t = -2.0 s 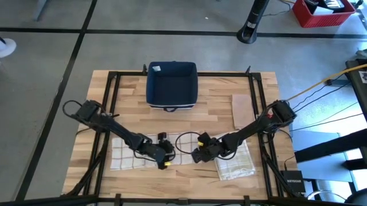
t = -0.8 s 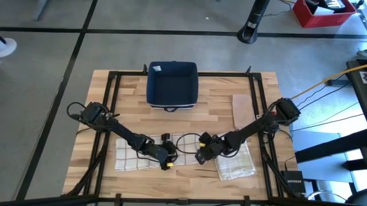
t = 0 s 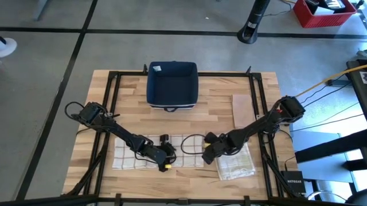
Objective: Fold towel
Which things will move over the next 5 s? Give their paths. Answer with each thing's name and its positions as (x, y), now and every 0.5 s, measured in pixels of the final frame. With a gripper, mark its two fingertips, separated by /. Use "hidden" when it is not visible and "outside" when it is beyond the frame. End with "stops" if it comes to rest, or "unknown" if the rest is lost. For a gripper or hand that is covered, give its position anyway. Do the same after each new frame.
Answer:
white striped towel: (233, 156) (233, 156) (237, 157) (241, 160) stops
robot's left gripper: (173, 152)/(173, 158) (173, 153)/(173, 159) (173, 153)/(173, 160) (173, 153)/(173, 160) (173, 153)/(173, 160) (173, 153)/(173, 160) (174, 153)/(174, 160) (178, 151)/(178, 158) (180, 152)/(181, 159) (167, 151)/(167, 158) (167, 155)/(167, 161)
robot's right gripper: (204, 155)/(211, 148) (203, 155)/(209, 147) (221, 148)/(228, 143) (212, 153)/(219, 146) (198, 156)/(206, 151) (193, 158)/(200, 154) (194, 154)/(197, 152) (195, 154)/(195, 154) (182, 149)/(183, 149) (181, 149)/(181, 149) (173, 151)/(173, 150)

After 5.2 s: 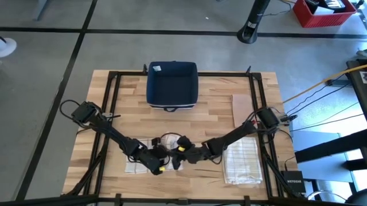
robot's left gripper: (169, 153)/(169, 160) (148, 156)/(149, 163) (154, 157)/(155, 164) (147, 161)/(147, 168) (141, 160)/(142, 167) (142, 161)/(143, 167) (139, 163)/(140, 169) (135, 159)/(135, 166) (151, 150)/(152, 157) (148, 157)/(149, 163) (140, 162)/(141, 168)
robot's right gripper: (166, 151)/(167, 151) (166, 152)/(166, 151) (160, 149)/(161, 149) (154, 156)/(154, 155) (151, 156)/(152, 156) (150, 158)/(150, 158) (150, 157)/(151, 155) (147, 161)/(150, 155) (157, 163)/(158, 155) (166, 162)/(168, 155) (166, 162)/(168, 155)

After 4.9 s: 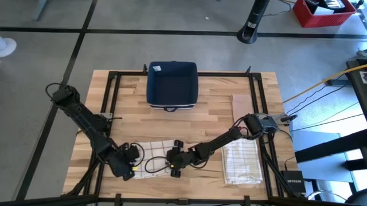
white checked towel: (155, 159) (155, 159) (157, 159) (162, 159) (163, 159) (165, 159) (168, 157) (171, 155) stops
white striped towel: (241, 160) (241, 160) (241, 160) (241, 160) (241, 160) (241, 160) (241, 160) (241, 160) (241, 161) (236, 165) (216, 169)
robot's left gripper: (136, 162)/(137, 168) (141, 163)/(142, 169) (147, 157)/(148, 164) (153, 166)/(155, 172) (151, 154)/(153, 161) (149, 160)/(151, 166) (158, 155)/(159, 162) (157, 156)/(158, 162) (157, 156)/(158, 163) (157, 156)/(158, 162) (158, 154)/(160, 160)
robot's right gripper: (166, 162)/(168, 155) (166, 162)/(168, 155) (164, 169)/(164, 161) (176, 162)/(174, 154) (175, 159)/(175, 151) (181, 151)/(179, 144) (202, 144)/(201, 136) (230, 140)/(231, 132) (237, 147)/(237, 138) (232, 150)/(231, 144) (214, 152)/(214, 151)

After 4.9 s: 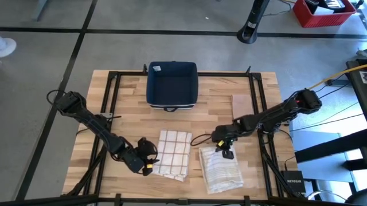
white striped towel: (221, 169) (197, 172) (176, 166) (173, 158) (173, 152) stops
pink towel: (244, 113) (244, 113) (244, 113) (244, 113) (244, 113) (244, 113) (244, 113) (244, 113) (244, 113) (239, 119) (226, 129)
robot's left gripper: (158, 154)/(159, 161) (159, 150)/(161, 157) (156, 148)/(158, 155) (156, 149)/(157, 155) (148, 159)/(149, 165) (161, 141)/(162, 148) (158, 145)/(160, 150) (161, 137)/(162, 144) stops
robot's right gripper: (216, 151)/(216, 150) (199, 155)/(199, 154) (179, 152)/(178, 151) (174, 136)/(174, 135) (172, 134)/(173, 128) (178, 143)/(179, 134) (178, 146)/(180, 137) (200, 123)/(203, 113) (229, 101)/(235, 95) (233, 114)/(239, 110) (214, 128)/(220, 125)

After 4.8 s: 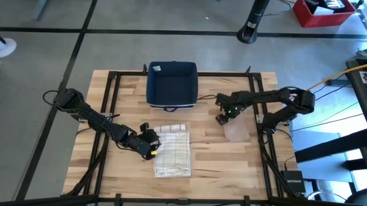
pink towel: (235, 123) (217, 136) (217, 136) (217, 136) (216, 146) (215, 159) (200, 161) (182, 159) (171, 156) (172, 152) (173, 150)
navy fabric bin: (172, 85) (168, 87) (168, 87) (166, 88) stops
robot's right gripper: (225, 122)/(231, 118) (206, 135)/(211, 131) (211, 117)/(211, 108) (213, 122)/(212, 115) (214, 125)/(213, 123) (211, 139)/(211, 139) (198, 168)/(198, 168) (178, 158)/(178, 158) (175, 135)/(175, 135) (175, 135)/(175, 135) (174, 134)/(174, 131)

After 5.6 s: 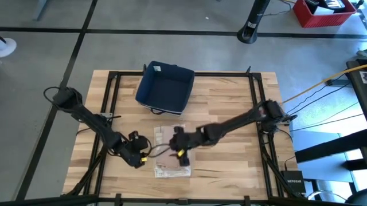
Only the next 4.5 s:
white checked towel: (171, 149) (174, 146) (191, 142) (205, 138) (208, 136) (213, 124) (218, 110) (219, 106) stops
white striped towel: (172, 154) (174, 152) (192, 147) (206, 143) (208, 141) (214, 127) (219, 113) (220, 109) stops
pink towel: (175, 148) (177, 146) (195, 141) (209, 137) (211, 134) (217, 120) (222, 106) (222, 102) stops
robot's left gripper: (147, 147)/(148, 154) (144, 151)/(146, 157) (143, 153)/(144, 159) (142, 153)/(144, 159) (143, 153)/(144, 159) (143, 153)/(145, 159) (143, 153)/(144, 159) (155, 141)/(156, 148) (156, 129)/(156, 130) (156, 120)/(156, 120)
robot's right gripper: (171, 152)/(170, 142) (166, 155)/(166, 148) (185, 150)/(185, 143) (197, 145)/(197, 137) (201, 149)/(202, 142) (211, 133)/(211, 127) (217, 115)/(218, 109) (209, 121)/(210, 116) (218, 113)/(219, 108) (220, 116)/(220, 115)

